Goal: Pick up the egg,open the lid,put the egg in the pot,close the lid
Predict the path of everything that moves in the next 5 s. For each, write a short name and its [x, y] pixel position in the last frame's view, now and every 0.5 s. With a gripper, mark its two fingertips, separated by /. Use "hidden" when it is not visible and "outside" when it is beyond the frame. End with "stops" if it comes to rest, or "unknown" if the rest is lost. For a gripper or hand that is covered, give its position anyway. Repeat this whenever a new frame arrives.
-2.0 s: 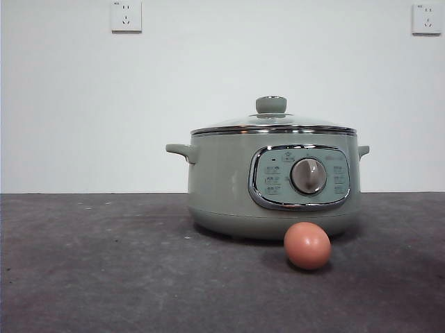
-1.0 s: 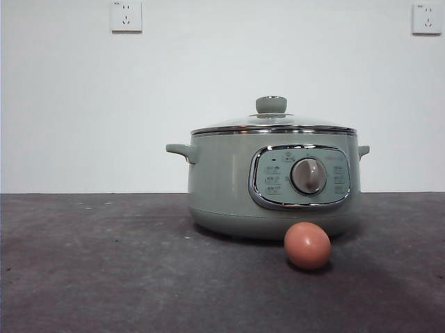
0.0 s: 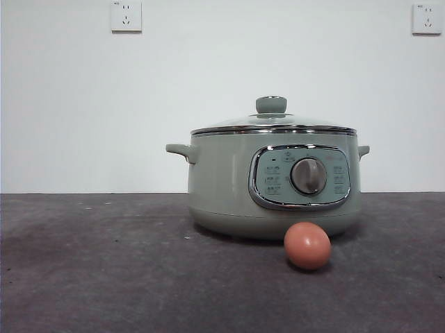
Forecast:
glass pot lid: [273, 121] [273, 121] [273, 121] [273, 121] [273, 121] [273, 121] [273, 121] [272, 119] [225, 38] hidden hidden
left gripper: outside outside outside [233, 74]/[273, 49] [246, 101]/[286, 84] [248, 115]/[291, 109] [258, 113]/[287, 110] [258, 112]/[286, 109] outside outside outside
right gripper: outside outside outside outside outside outside outside outside outside [359, 21]/[421, 71] [301, 109]/[374, 143]

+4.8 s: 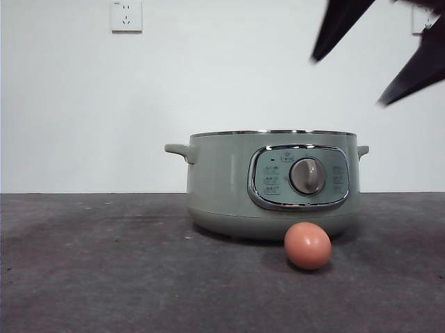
brown egg: [307, 246] [307, 246] [307, 246] [310, 246] [279, 123] [252, 1] [256, 109] hidden hidden hidden hidden
right gripper: [314, 60]/[380, 104] [279, 193]/[363, 211] [270, 247]/[356, 255] [283, 253]/[338, 257] [257, 126]/[299, 134] [232, 0]/[268, 13] [242, 110]/[270, 114] [246, 157]/[278, 160] [250, 146]/[289, 149] [301, 49]/[341, 52] outside

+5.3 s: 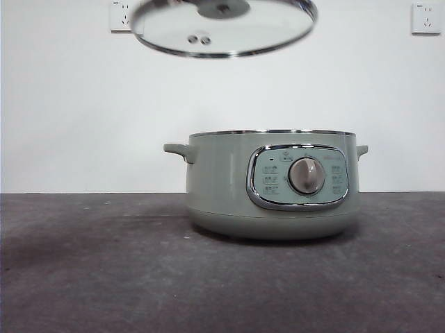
glass pot lid: [224, 21] [253, 85] [271, 113] [271, 119] stops
left gripper: outside [238, 69]/[268, 64] [257, 101]/[286, 96] [258, 111]/[286, 108] [259, 112]/[287, 108] [258, 113]/[286, 110] [258, 113]/[286, 110] [253, 108]/[292, 100] [243, 74]/[282, 53] [235, 28]/[264, 1] outside

